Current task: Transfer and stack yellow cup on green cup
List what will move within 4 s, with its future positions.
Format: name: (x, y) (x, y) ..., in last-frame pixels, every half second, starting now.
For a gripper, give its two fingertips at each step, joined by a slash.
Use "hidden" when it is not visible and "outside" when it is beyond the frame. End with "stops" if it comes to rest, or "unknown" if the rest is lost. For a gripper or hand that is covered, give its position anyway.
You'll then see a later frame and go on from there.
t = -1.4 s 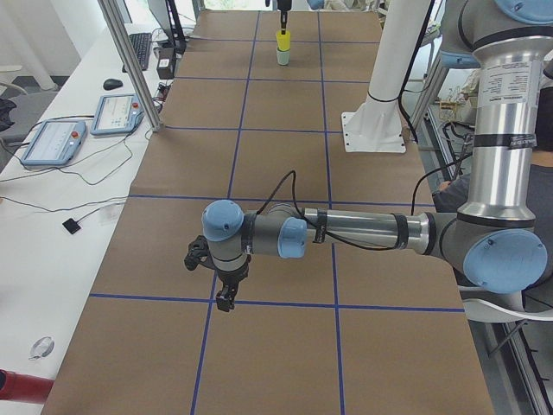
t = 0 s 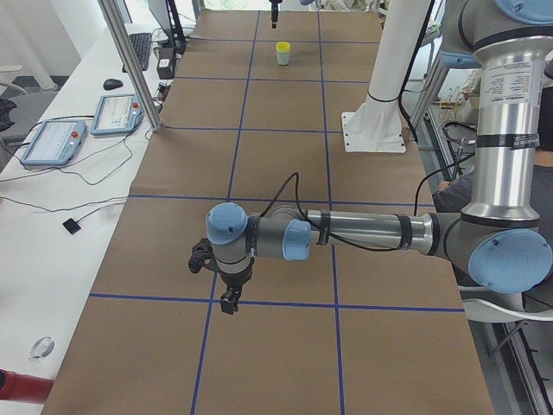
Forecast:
robot's left gripper: (234, 309)/(247, 280) (238, 311)/(250, 282) (239, 313)/(251, 283) (237, 312)/(248, 280) (240, 315)/(250, 283) (242, 316)/(252, 284) (246, 319)/(255, 287) (249, 322)/(258, 289) (251, 323)/(260, 290)
robot's right gripper: (274, 31)/(273, 23) (278, 12)/(276, 4) (282, 10)/(280, 2) stops

